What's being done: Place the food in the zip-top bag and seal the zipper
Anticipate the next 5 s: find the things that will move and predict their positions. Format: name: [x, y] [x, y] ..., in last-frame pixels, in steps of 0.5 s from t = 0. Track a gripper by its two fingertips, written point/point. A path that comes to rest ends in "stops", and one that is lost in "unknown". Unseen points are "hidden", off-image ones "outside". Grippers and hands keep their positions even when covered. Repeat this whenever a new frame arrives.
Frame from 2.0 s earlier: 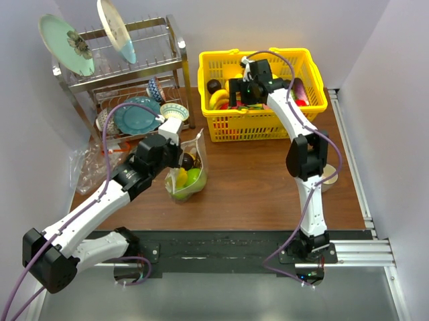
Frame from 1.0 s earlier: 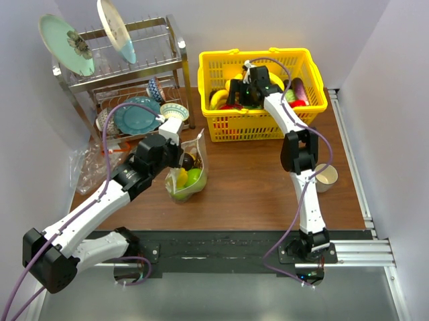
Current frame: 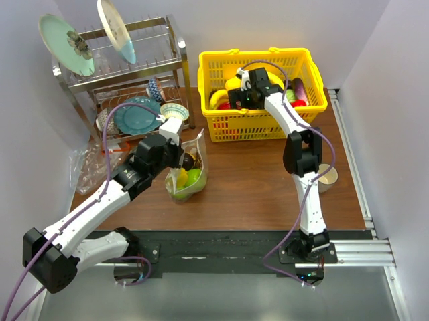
red apple: [300, 105] [294, 105] hidden hidden hidden [290, 107] [290, 106] [290, 106] [287, 100] [254, 100] [209, 154]
robot's right gripper: [232, 114]/[249, 109] [236, 110]/[241, 108] [236, 85]/[237, 84] [243, 81]/[265, 75] [253, 80]/[275, 74] [268, 83]/[290, 80] [278, 89]/[301, 86] [281, 109]/[299, 107] [279, 94]/[296, 93] [243, 94]/[255, 92] [199, 151]/[207, 145]

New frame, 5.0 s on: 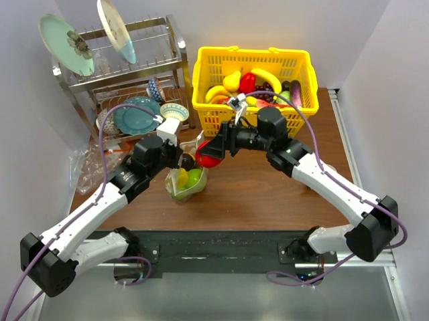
clear zip-top bag with fruit: [188, 170] [188, 170] [189, 172] [188, 172] [188, 171] [190, 171] [190, 171] [189, 174] [200, 171] [210, 176] [215, 182]
red apple: [208, 154] [192, 166] [196, 180] [192, 183] [192, 183] [192, 185] [192, 185] [190, 187] [182, 179] [193, 180] [193, 169]
robot's left gripper: [182, 150]/[182, 150] [183, 150]/[183, 150] [183, 150]/[183, 150] [183, 150]/[183, 150] [186, 152]/[186, 152] [189, 154]/[189, 154] [189, 155]/[189, 155] [189, 154]/[189, 154] [186, 145]/[194, 150] [202, 134]/[210, 144] [222, 146]/[227, 155]
robot's right gripper: [200, 151]/[207, 145] [183, 158]/[191, 152] [185, 160]/[200, 153] [200, 149]/[218, 134] [218, 159]/[228, 138] [212, 152]/[214, 128] [206, 145]/[205, 135] [208, 149]/[208, 148] [218, 146]/[218, 145] [222, 157]/[222, 157] [227, 161]/[227, 161]

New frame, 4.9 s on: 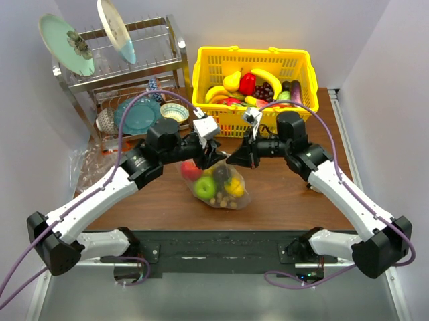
clear zip-top bag with fruit: [214, 182] [219, 184] [224, 185] [228, 189] [228, 193] [228, 192] [229, 183] [246, 168] [249, 158] [239, 163] [226, 176]
red apple: [192, 169] [199, 166] [206, 165] [212, 168] [212, 171] [209, 171] [208, 175] [230, 181] [229, 152] [217, 163] [204, 185]
robot's left gripper: [221, 145]/[226, 155] [227, 151]/[229, 155] [226, 152]/[229, 160] [228, 144]/[230, 159] [231, 154]/[231, 166] [231, 159]/[231, 163] [230, 155]/[230, 159] [227, 159]/[227, 159] [224, 154]/[225, 159] [222, 144]/[226, 158] [220, 139]/[225, 155]
robot's right gripper: [227, 160]/[227, 160] [229, 161]/[229, 161] [231, 163]/[231, 163] [230, 168]/[230, 168] [231, 168]/[231, 168] [231, 167]/[231, 166] [236, 156]/[236, 156] [270, 126]/[270, 126] [274, 121]/[274, 121] [246, 134]/[246, 134] [234, 147]/[234, 147]

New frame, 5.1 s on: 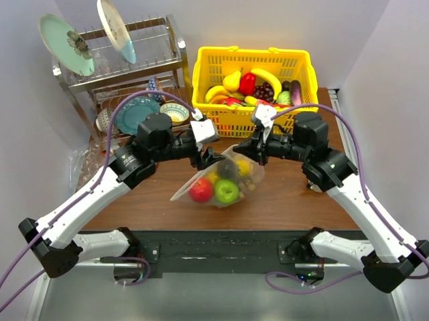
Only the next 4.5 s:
clear zip-top bag with fruit: [223, 180] [226, 176] [225, 174] [219, 172] [234, 161] [255, 151] [256, 151] [243, 150] [241, 143] [241, 143]
red apple: [200, 190] [205, 185] [201, 180] [199, 182] [214, 168] [236, 155] [237, 152] [225, 146] [225, 134] [225, 134]
robot's left gripper: [221, 140]/[226, 156] [222, 146]/[225, 158] [223, 152]/[224, 156] [224, 150]/[225, 152] [225, 149]/[225, 151] [224, 149]/[225, 151] [221, 147]/[222, 149] [204, 135]/[206, 136] [179, 118]/[200, 126] [164, 133]/[187, 141]
robot's right gripper: [234, 147]/[234, 147] [234, 147]/[234, 147] [235, 146]/[235, 146] [242, 138]/[242, 137] [266, 123]/[266, 123] [298, 112]/[298, 112] [298, 116]/[298, 116] [277, 129]/[277, 129] [270, 119]/[297, 119] [283, 127]/[309, 131]

